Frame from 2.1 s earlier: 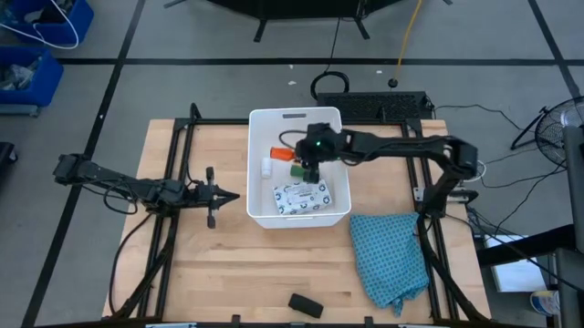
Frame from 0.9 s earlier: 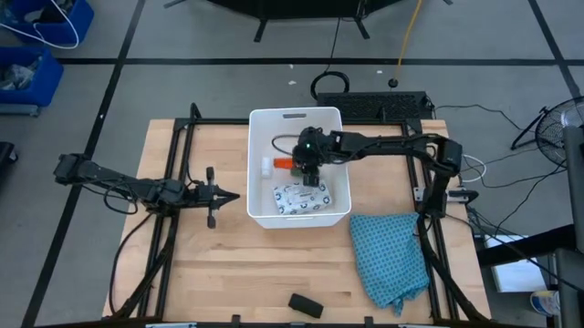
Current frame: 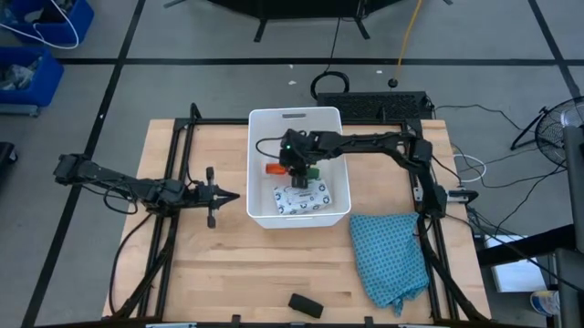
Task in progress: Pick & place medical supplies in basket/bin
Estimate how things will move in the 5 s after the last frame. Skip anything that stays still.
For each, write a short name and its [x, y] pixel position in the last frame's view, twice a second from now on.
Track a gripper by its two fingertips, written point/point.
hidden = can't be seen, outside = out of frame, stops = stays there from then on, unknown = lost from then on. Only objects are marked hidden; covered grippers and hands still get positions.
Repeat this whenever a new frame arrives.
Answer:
robot's left gripper: [240, 196]/[240, 196] [240, 196]/[240, 197] [240, 196]/[240, 197] [240, 197]/[240, 198] [240, 197]/[240, 197] [240, 197]/[240, 197] [240, 197]/[240, 198] [240, 197]/[240, 198] [239, 209]/[239, 210] [252, 240]/[251, 240] [286, 300]/[286, 301]
robot's right gripper: [289, 171]/[289, 165] [289, 178]/[290, 171] [292, 166]/[293, 153] [317, 178]/[317, 176] [358, 202]/[358, 202] [369, 203]/[369, 202] [366, 195]/[366, 195] [365, 199]/[365, 199] [364, 198]/[364, 198] stops

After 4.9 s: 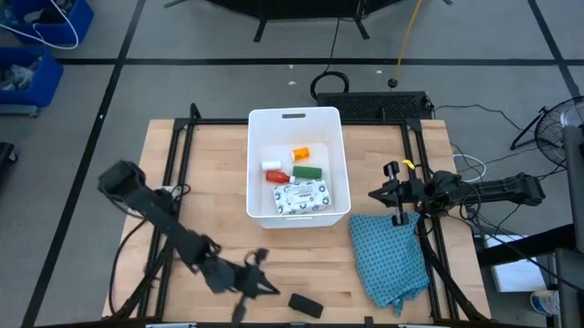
black bandage roll: [306, 305] [306, 305] [306, 305] [306, 307] [302, 303] [281, 276] [261, 248] [247, 203] [233, 175] [250, 153] [274, 138]
robot's left gripper: [280, 292]/[279, 293] [307, 298]/[303, 310] [303, 289]/[294, 316] [304, 293]/[294, 319] [300, 304]/[295, 314] [300, 297]/[297, 301] [259, 250]/[259, 254] [242, 203]/[242, 207] [226, 178]/[227, 182] [220, 151]/[222, 154] [275, 141]/[277, 145]

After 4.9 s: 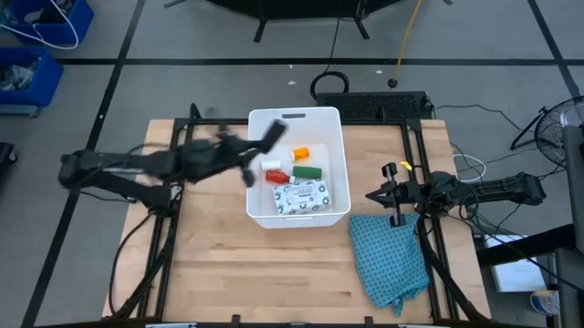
black bandage roll: [271, 137] [283, 143] [296, 149] [294, 157] [298, 161] [302, 163] [295, 159] stops
robot's left gripper: [261, 141]/[263, 144] [302, 155]/[303, 159] [293, 145]/[294, 148] [288, 158]/[289, 161] [290, 159]/[290, 163] [301, 150]/[302, 164] [286, 151]/[283, 167] [240, 169]/[240, 169] [228, 174]/[228, 174] [228, 177]/[228, 177] [228, 189]/[228, 189]

